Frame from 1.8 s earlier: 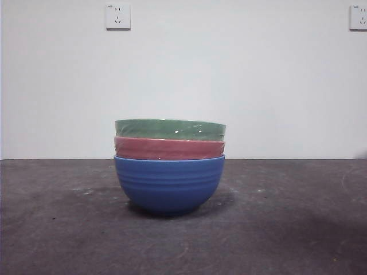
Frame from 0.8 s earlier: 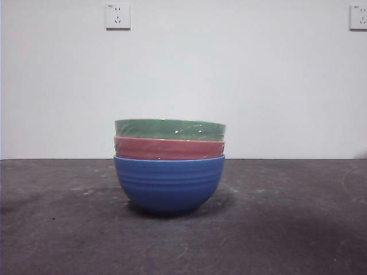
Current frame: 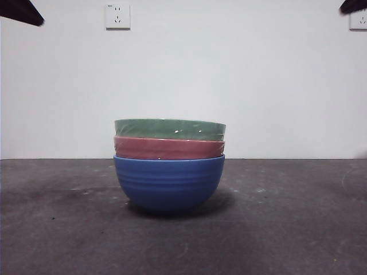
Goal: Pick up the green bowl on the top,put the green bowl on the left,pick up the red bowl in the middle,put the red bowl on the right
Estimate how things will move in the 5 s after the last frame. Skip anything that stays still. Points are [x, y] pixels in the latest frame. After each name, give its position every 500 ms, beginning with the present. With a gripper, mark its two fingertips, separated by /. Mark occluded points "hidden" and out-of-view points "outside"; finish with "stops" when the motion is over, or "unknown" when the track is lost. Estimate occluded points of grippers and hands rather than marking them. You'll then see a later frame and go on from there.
green bowl: [170, 147] [170, 147] [169, 146] [168, 146] [160, 131] [100, 55] [35, 110] [27, 181] [32, 191] stops
left gripper: [43, 21]/[40, 25] [109, 37]/[95, 56] [157, 118]/[140, 117] [169, 138]/[159, 134] [170, 120]/[165, 117] outside [49, 125]/[41, 122] [59, 165]/[52, 162] [86, 148]/[55, 146] [37, 7]/[1, 13] outside
right gripper: [340, 9]/[343, 14] [322, 34]/[341, 50] [318, 40]/[340, 58] [318, 40]/[341, 58] [318, 40]/[341, 58] [318, 40]/[341, 58] [318, 40]/[341, 58] [318, 40]/[341, 58] [302, 30]/[323, 51] [203, 25]/[224, 48] [110, 114]/[138, 122]

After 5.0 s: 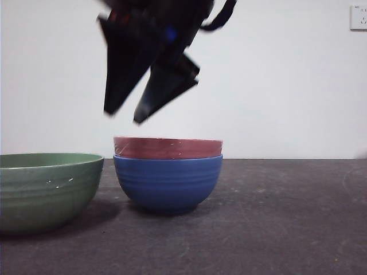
red bowl: [167, 164] [168, 163] [186, 130] [267, 79] [324, 121] [286, 188] [279, 202] stops
right gripper: [109, 113]/[138, 121] [123, 135]/[138, 136] [150, 115]/[156, 112] [232, 62]/[238, 58] [277, 103]/[284, 99] [216, 143]/[236, 142] [195, 129]/[231, 133] outside [333, 28]/[336, 33] [333, 32]/[337, 37] [334, 35]/[337, 40]

